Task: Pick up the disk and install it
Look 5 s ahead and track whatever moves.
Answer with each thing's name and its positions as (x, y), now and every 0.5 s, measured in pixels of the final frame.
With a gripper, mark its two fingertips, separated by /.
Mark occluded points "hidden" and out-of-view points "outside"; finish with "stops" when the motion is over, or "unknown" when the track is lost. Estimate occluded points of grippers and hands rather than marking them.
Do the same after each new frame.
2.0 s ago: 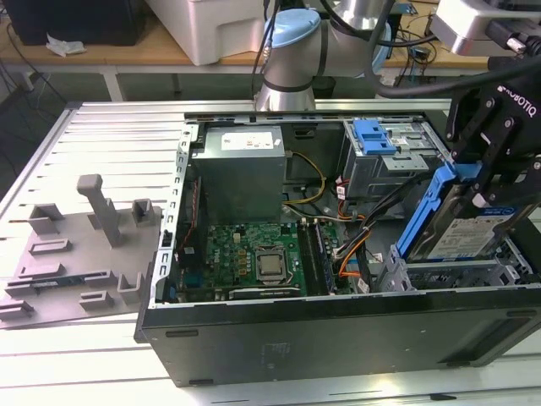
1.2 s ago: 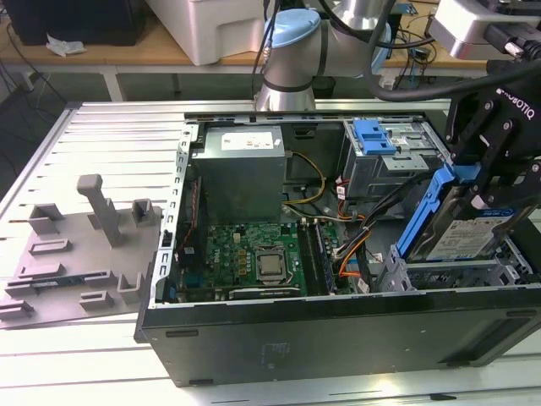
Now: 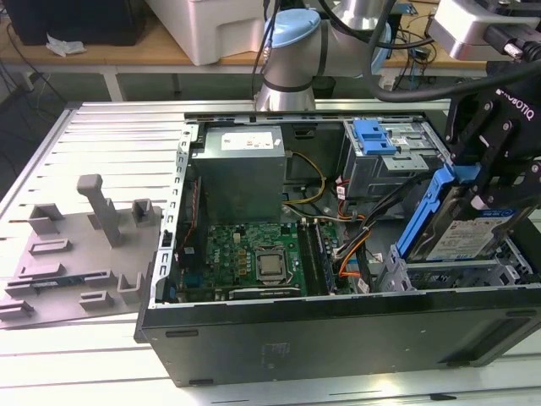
hard drive in blue caddy: (463, 218) (443, 256) (434, 271) stops
gripper: (450, 190)/(463, 211) (449, 187)/(465, 214) (449, 188)/(465, 214) (449, 188)/(465, 214) (448, 189)/(465, 215) (448, 189)/(465, 215) (449, 188)/(465, 214) (456, 186)/(472, 212) (462, 185)/(477, 210) (465, 179)/(479, 203) (468, 177)/(482, 200)

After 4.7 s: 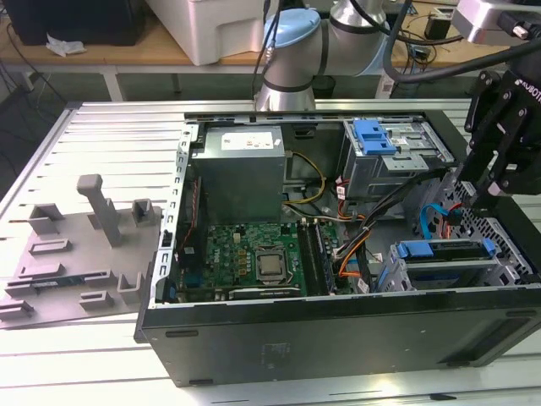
gripper: (468, 177)/(481, 200) (469, 176)/(482, 200) (475, 181)/(490, 203) (476, 179)/(491, 200) (477, 176)/(493, 196) (480, 172)/(496, 190) (479, 167)/(495, 184) (480, 166)/(495, 182) (476, 168)/(490, 183) (474, 169)/(487, 184) (471, 172)/(483, 186)

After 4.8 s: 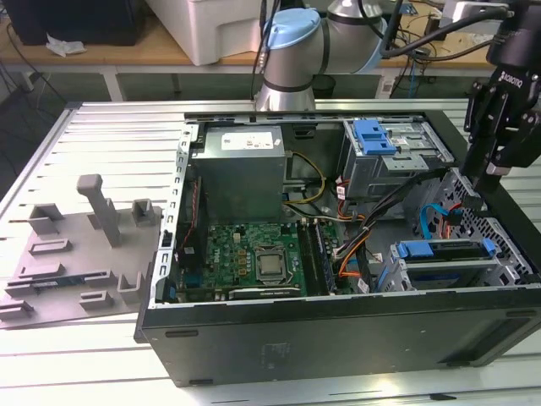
gripper: (472, 171)/(485, 186) (469, 173)/(481, 187) (469, 173)/(480, 186) (471, 173)/(483, 184) (469, 171)/(481, 182) (466, 170)/(478, 180) (468, 173)/(479, 183) (468, 177)/(480, 186) stops

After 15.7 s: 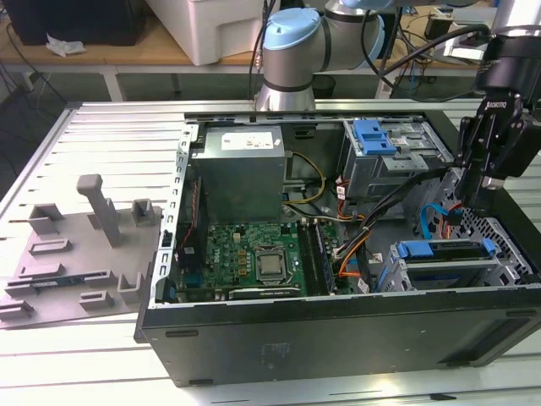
gripper: (468, 195)/(482, 203) (468, 196)/(480, 202) (472, 199)/(475, 201) (472, 199)/(475, 201) (472, 199)/(474, 201) (472, 199)/(475, 201) (474, 199)/(477, 201) (471, 190)/(474, 191) stops

